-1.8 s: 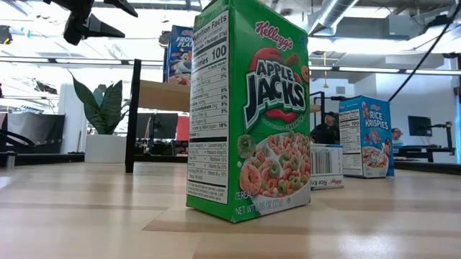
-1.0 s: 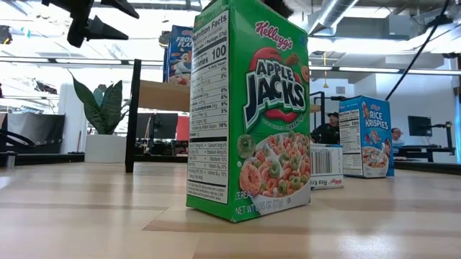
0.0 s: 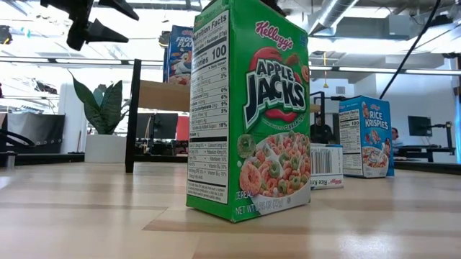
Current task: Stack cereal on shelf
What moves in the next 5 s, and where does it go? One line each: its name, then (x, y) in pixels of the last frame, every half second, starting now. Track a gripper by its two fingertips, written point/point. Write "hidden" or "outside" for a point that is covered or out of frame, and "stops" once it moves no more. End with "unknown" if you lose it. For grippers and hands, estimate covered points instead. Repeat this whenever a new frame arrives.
green Apple Jacks cereal box: (249, 109) (249, 109) (248, 108) (247, 92) (247, 54) (249, 37) (254, 51) (244, 60) (239, 59) stops
robot's right gripper: (304, 5)/(244, 54) (301, 39)/(245, 86) (307, 55)/(261, 89) (293, 64)/(256, 89) (285, 43)/(267, 59) (266, 23)/(261, 30) (266, 47)/(263, 50) (258, 56)/(254, 59) (252, 54)/(248, 57) stops

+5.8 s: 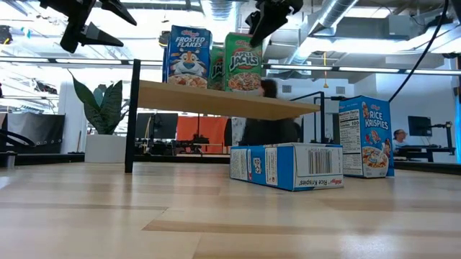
robot's right gripper: (250, 53)/(243, 58) (249, 54)/(243, 60) (260, 38)/(255, 46) (304, 16)/(298, 30) (292, 41)/(291, 45) (262, 81)/(262, 82) (254, 88)/(254, 89) (257, 76)/(257, 77) (257, 83)/(257, 83) (254, 78)/(254, 78) (252, 73)/(253, 74)

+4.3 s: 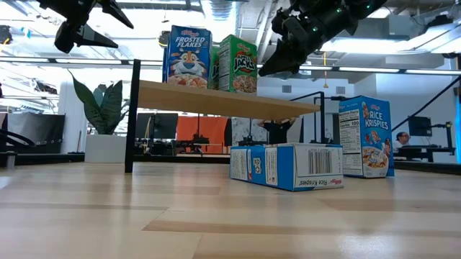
blue Rice Krispies cereal box: (366, 137) (366, 137) (366, 137) (366, 137) (366, 137) (366, 137) (366, 137) (366, 137) (367, 137) (360, 127) (321, 81)
robot's right gripper: (256, 81)/(256, 81) (253, 76)/(253, 76) (252, 72)/(252, 73) (260, 63)/(260, 64) (355, 59)/(341, 73) (380, 80)/(350, 92) (382, 101)/(347, 110) (395, 118)/(358, 124) (390, 126)/(358, 130) (383, 126)/(364, 129) (341, 69)/(328, 70)

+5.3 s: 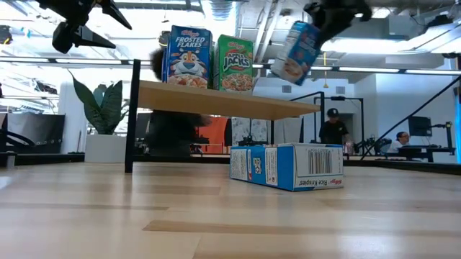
blue Rice Krispies cereal box: (297, 53) (283, 66) (269, 78) (262, 83) (261, 84) (260, 85) stops
robot's right gripper: (312, 58)/(304, 56) (275, 72)/(269, 70) (272, 86)/(267, 86) (270, 85)/(265, 84) (269, 81)/(262, 79) (267, 78)/(261, 76) (270, 57)/(267, 55) (256, 53)/(256, 53) (240, 61)/(240, 61) (241, 70)/(240, 70) (240, 78)/(240, 78)

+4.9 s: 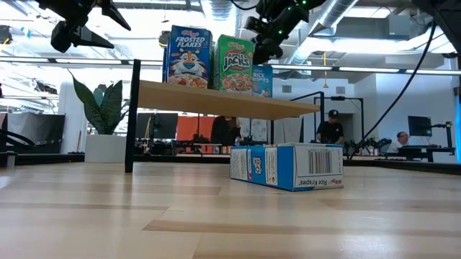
robot's right gripper: (241, 77)/(240, 76) (242, 79)/(242, 78) (242, 58)/(241, 58) outside outside/(397, 5) outside outside outside outside outside outside

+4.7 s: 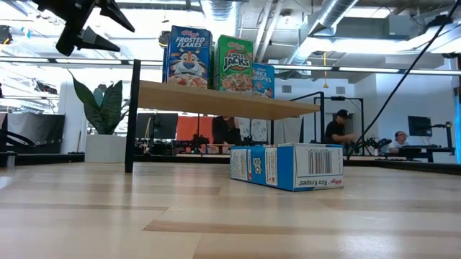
blue Rice Krispies cereal box: hidden hidden hidden hidden (362, 46) (287, 38) (273, 69) (272, 79) (272, 79) (271, 80) (269, 82)
robot's right gripper: outside outside outside outside (374, 35)/(366, 40) (295, 29)/(292, 29) (283, 63)/(278, 62) (282, 74)/(277, 72) (285, 75)/(277, 72) (283, 62)/(275, 59) (291, 29)/(284, 31)

